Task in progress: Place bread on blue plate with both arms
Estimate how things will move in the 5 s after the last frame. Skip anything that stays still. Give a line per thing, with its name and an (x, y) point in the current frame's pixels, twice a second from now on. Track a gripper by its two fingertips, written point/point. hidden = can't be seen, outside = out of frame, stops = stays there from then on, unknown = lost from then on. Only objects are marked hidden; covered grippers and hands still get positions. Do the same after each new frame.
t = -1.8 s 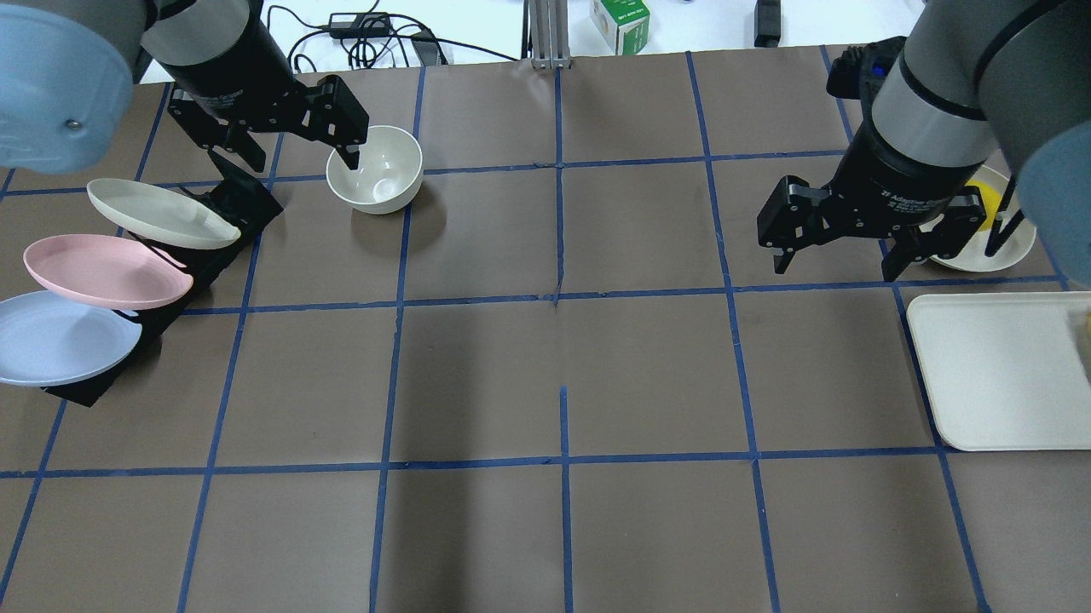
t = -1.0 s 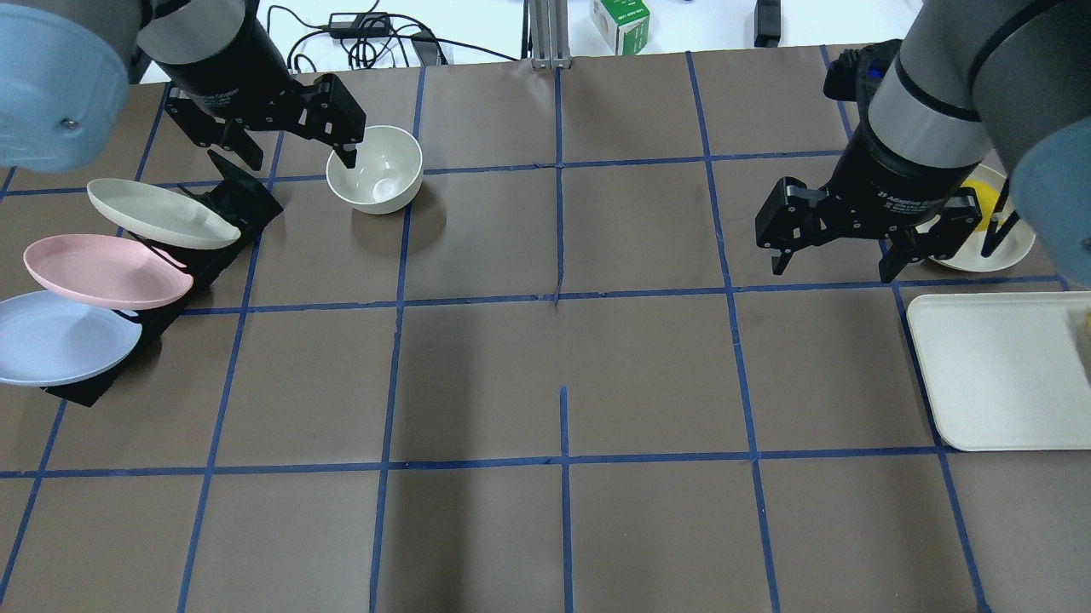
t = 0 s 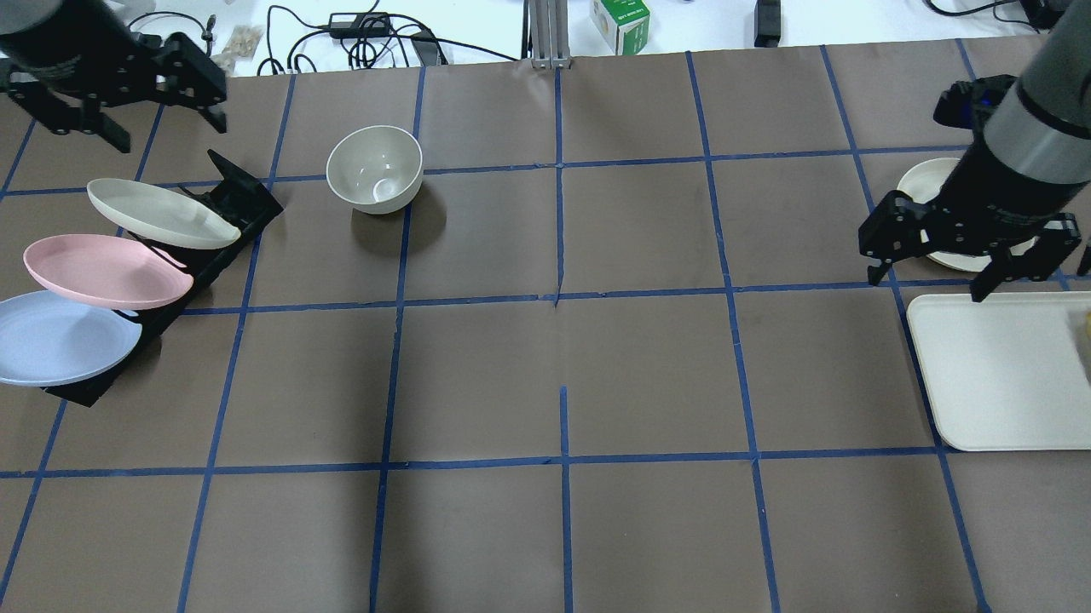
blue plate: (55, 337) (55, 337) (54, 338) (53, 338) (51, 340) (39, 345) (39, 344) (15, 342) (0, 315) (111, 242) (312, 194)
ridged bread loaf: (1089, 346) (1089, 346) (1089, 346) (1089, 346) (1089, 346) (1089, 346) (1089, 346) (1089, 335) (1087, 313) (1034, 289) (960, 277)
robot's left gripper: (124, 140)/(213, 121) outside/(17, 160) outside outside outside outside outside outside outside outside (238, 216)/(238, 216)
robot's right gripper: (882, 278)/(978, 293) (1020, 302)/outside outside outside outside outside outside outside outside (1036, 279)/(1045, 279) (956, 270)/(966, 271)

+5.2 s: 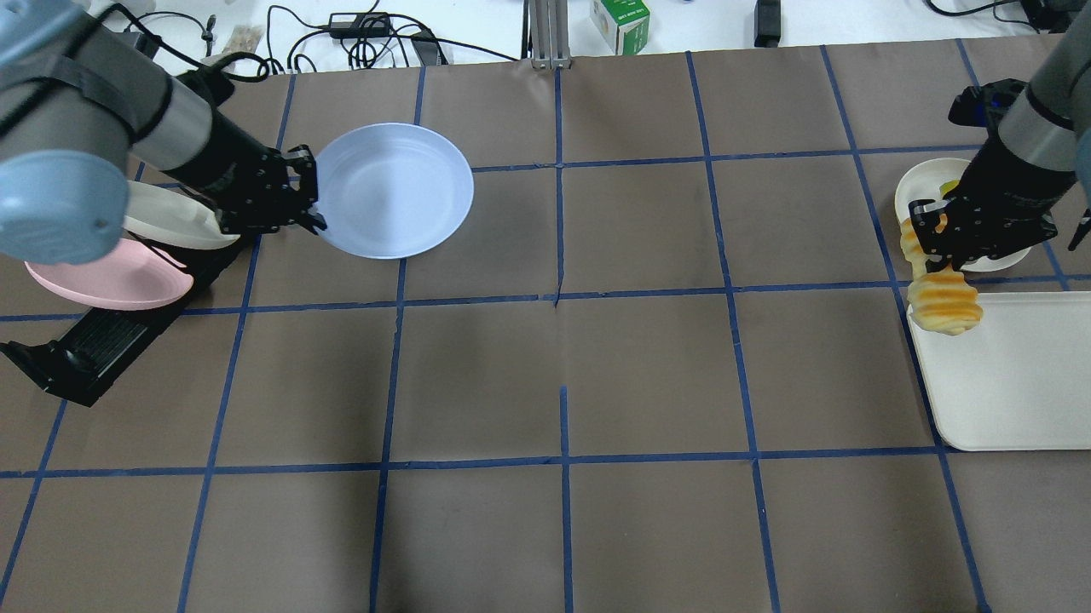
blue plate: (390, 191) (509, 238) (536, 268) (547, 291) stops
ridged bread loaf: (936, 276) (820, 274) (739, 278) (667, 281) (607, 280) (569, 283) (552, 292) stops
robot's left gripper: (317, 223)/(317, 223) (448, 268)/(448, 268) (491, 302)/(495, 299) (463, 291)/(504, 265) (380, 225)/(447, 201) (293, 182)/(376, 167) (248, 205)/(342, 192) (261, 180)/(351, 168) (267, 164)/(356, 154) (269, 173)/(357, 165) (269, 174)/(356, 167)
robot's right gripper: (936, 271)/(945, 272) (826, 268)/(835, 269) (730, 275)/(738, 276) (669, 275)/(677, 277) (591, 275)/(598, 276) (563, 287)/(570, 287) (549, 296)/(555, 296) (532, 289)/(566, 290) (521, 266)/(582, 268) (604, 213)/(672, 220) (700, 195)/(784, 208)

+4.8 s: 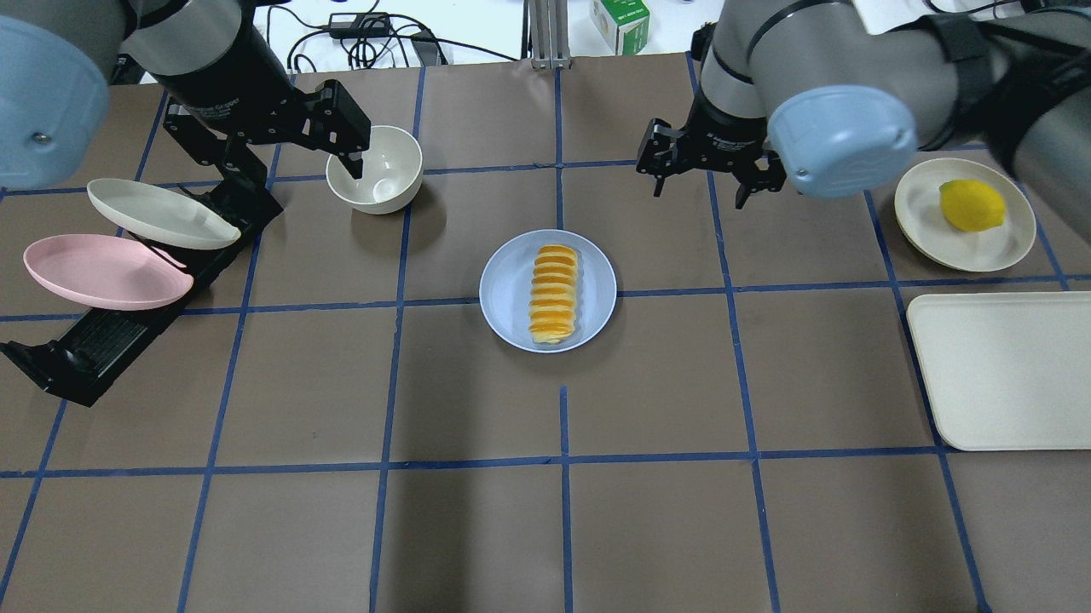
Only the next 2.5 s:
robot's right gripper: (662, 194)/(737, 205) (738, 201)/(830, 217) (763, 205)/(858, 222) (761, 211)/(856, 227) (771, 213)/(867, 227) (770, 213)/(867, 226)

